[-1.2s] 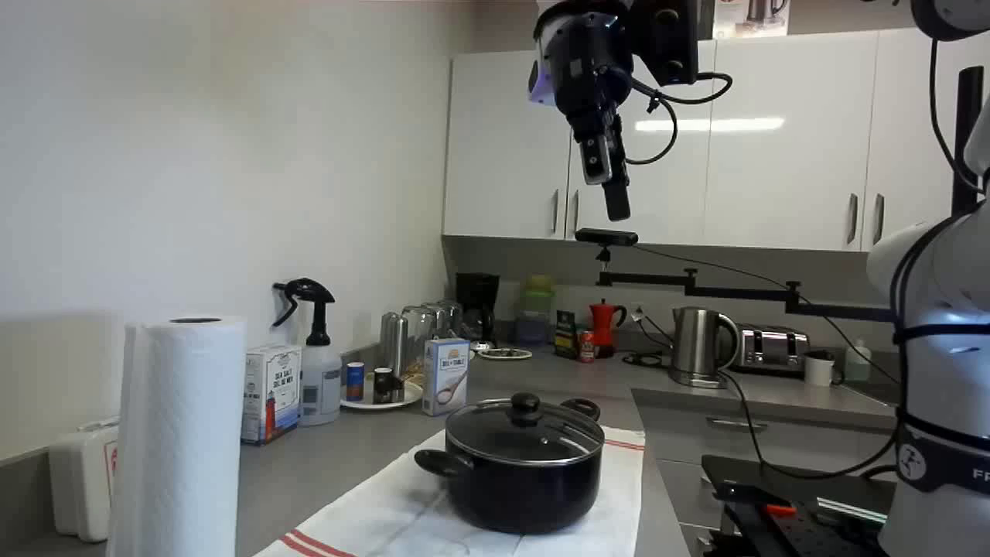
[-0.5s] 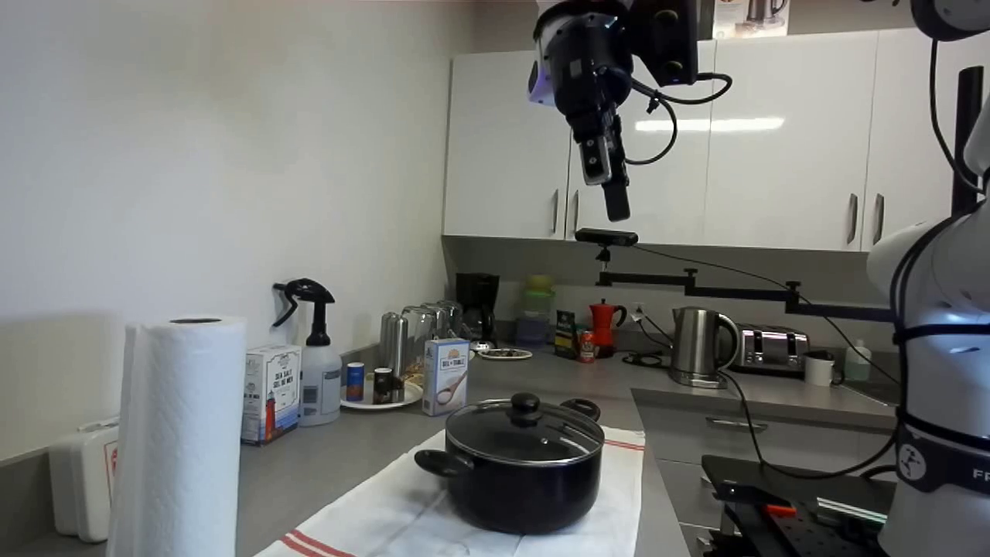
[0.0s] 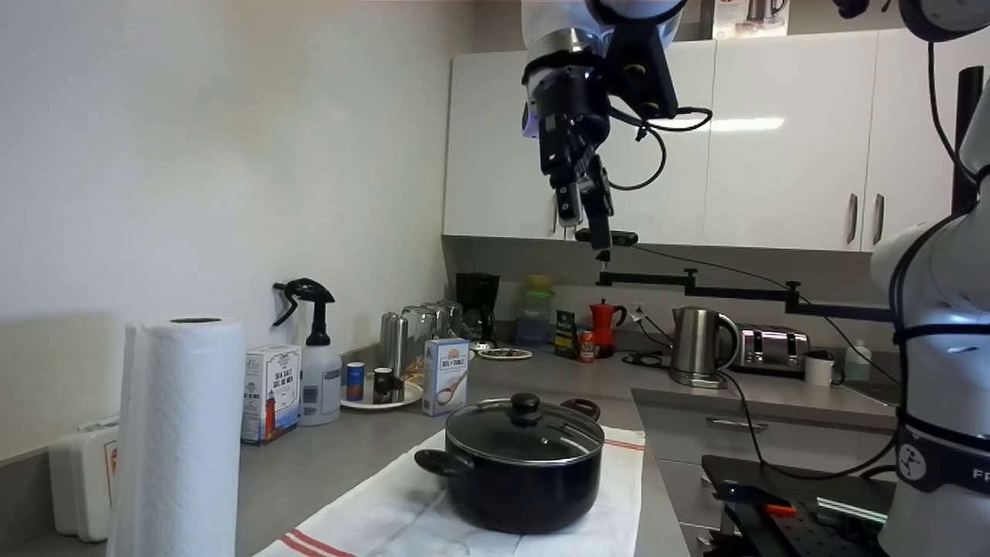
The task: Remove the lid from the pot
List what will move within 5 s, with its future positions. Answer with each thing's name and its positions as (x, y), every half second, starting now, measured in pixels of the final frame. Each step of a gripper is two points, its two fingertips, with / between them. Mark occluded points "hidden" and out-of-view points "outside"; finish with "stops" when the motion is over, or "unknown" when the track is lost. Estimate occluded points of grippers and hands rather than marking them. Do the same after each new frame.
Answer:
gripper: (599, 252)/(570, 233) (574, 308)/(532, 304) (575, 349)/(527, 351) (574, 370)/(523, 371) (569, 384)/(519, 386) (558, 393)/(508, 394) (546, 399)/(503, 400) (535, 403)/(509, 404) (534, 392)/(508, 393) (530, 374)/(505, 376) (526, 399)/(500, 406)

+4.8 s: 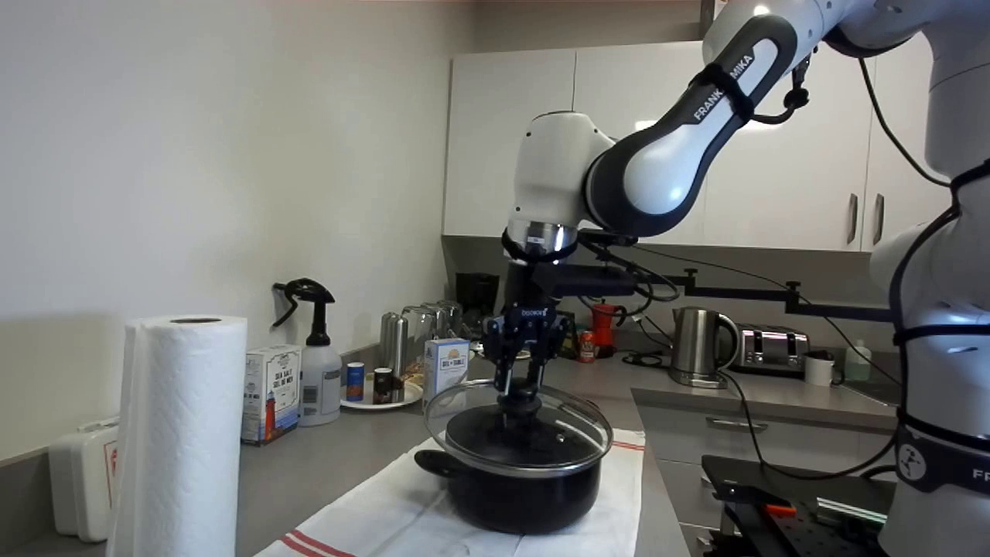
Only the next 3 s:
glass pot lid with black knob: (518, 427) (521, 481) (538, 542) (521, 548) (503, 555) (491, 555) (489, 555)
gripper: (528, 388)/(502, 392) (526, 423)/(500, 434) (538, 479)/(516, 501) (529, 518)/(508, 545) (509, 553)/outside outside outside

